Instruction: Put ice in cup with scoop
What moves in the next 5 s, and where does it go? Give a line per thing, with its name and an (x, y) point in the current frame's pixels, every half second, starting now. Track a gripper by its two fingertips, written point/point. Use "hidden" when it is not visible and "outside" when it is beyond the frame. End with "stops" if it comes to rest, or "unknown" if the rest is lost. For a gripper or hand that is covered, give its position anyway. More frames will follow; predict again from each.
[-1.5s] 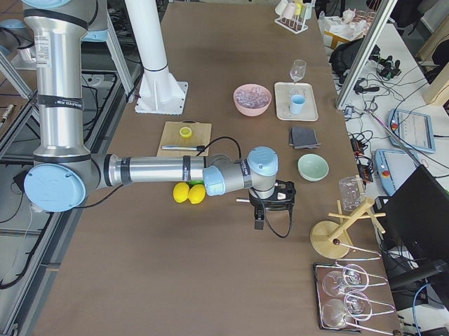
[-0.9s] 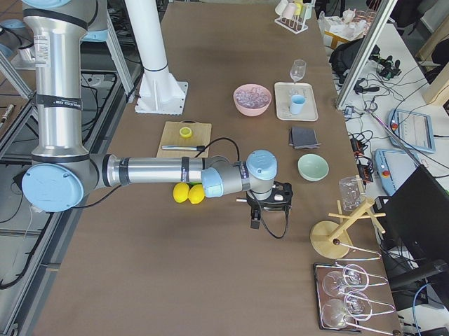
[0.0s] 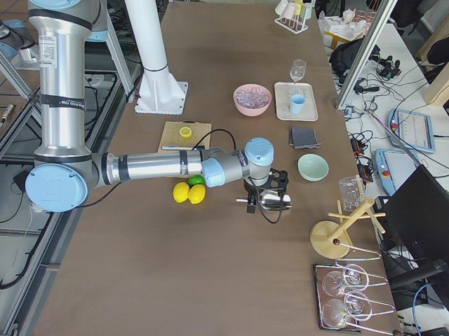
metal ice scoop: (269, 201) (269, 201) (269, 201) (269, 201) (269, 201) (269, 202) (272, 184) (275, 165) (280, 148) (278, 130) (266, 114)
robot's left gripper: outside/(250, 0) outside/(250, 2) (250, 0)/(249, 5) (249, 4)/(248, 9) (249, 5)/(248, 11) (252, 11)/(249, 16) (253, 28)/(247, 32) (250, 46)/(240, 47) (245, 58)/(233, 57) (243, 72)/(229, 72) (252, 83)/(237, 84)
robot's right gripper: (254, 188)/(251, 209) (245, 189)/(244, 209) (245, 195)/(247, 214) (246, 196)/(248, 215) (244, 195)/(247, 214) (244, 198)/(246, 210) (244, 199)/(244, 203) (248, 173)/(249, 177) (255, 161)/(257, 165) (262, 143)/(265, 146) (248, 129)/(252, 131)

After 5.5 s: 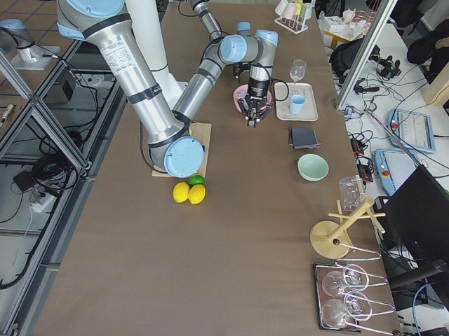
metal ice scoop: (258, 108) (256, 104) (255, 101) (253, 98) (252, 100) (252, 101) (252, 102) (253, 102) stops
robot's left gripper: (254, 83)/(240, 84) (257, 87)/(242, 88) (259, 90)/(244, 92) (258, 92)/(243, 94) stops
robot's right gripper: (249, 126)/(254, 127) (259, 118)/(264, 119) (259, 107)/(264, 108) (252, 106)/(256, 107) (249, 108)/(254, 109) (250, 109)/(254, 110) (251, 108)/(256, 109) (253, 108)/(257, 109) stops

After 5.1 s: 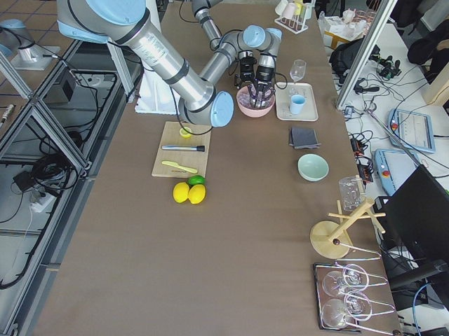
metal ice scoop: (257, 102) (257, 101) (257, 100) (258, 99) (258, 99) (258, 100) (258, 100) (259, 100) (260, 98) (261, 95) (270, 89)

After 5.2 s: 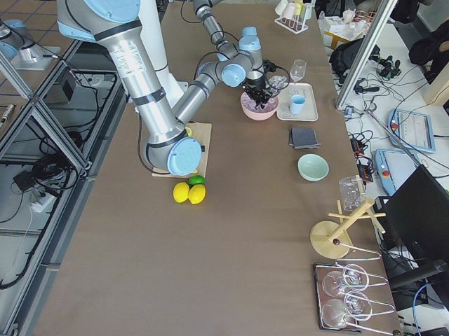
metal ice scoop: (274, 86) (289, 80) (292, 86) (293, 93) (292, 96) (290, 95) (290, 94) (289, 93) (286, 99) (282, 108) (278, 117)
robot's left gripper: (261, 92)/(246, 94) (256, 79)/(241, 81) (260, 59)/(247, 63) (255, 48)/(245, 52) (250, 23)/(244, 27) (247, 2)/(247, 6) outside/(246, 3) outside/(245, 2) stops
robot's right gripper: (259, 106)/(263, 108) (274, 100)/(277, 102) (273, 105)/(276, 107) (270, 104)/(273, 107) (272, 101)/(275, 104) (272, 97)/(274, 99) (272, 94)/(274, 96) (272, 92)/(275, 95) (272, 92)/(275, 95) (271, 95)/(273, 97) (262, 113)/(265, 116)

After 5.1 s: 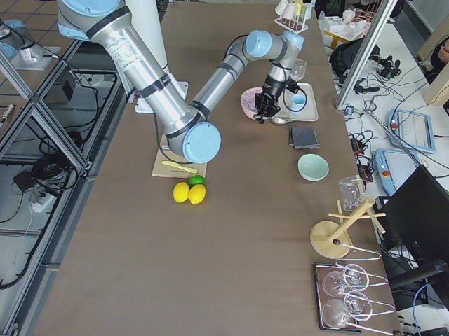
metal ice scoop: (277, 119) (274, 138) (271, 156) (264, 154) (258, 153) (252, 155) (249, 157) (248, 158) hidden hidden hidden
robot's right gripper: (258, 120)/(261, 122) (240, 145)/(241, 148) (243, 155)/(243, 158) (241, 152)/(240, 155) (233, 147)/(232, 150) (228, 150)/(227, 153) (227, 148)/(226, 154) (235, 137)/(232, 152) (256, 141)/(253, 158) (258, 178)/(260, 201) (242, 217)/(244, 244)

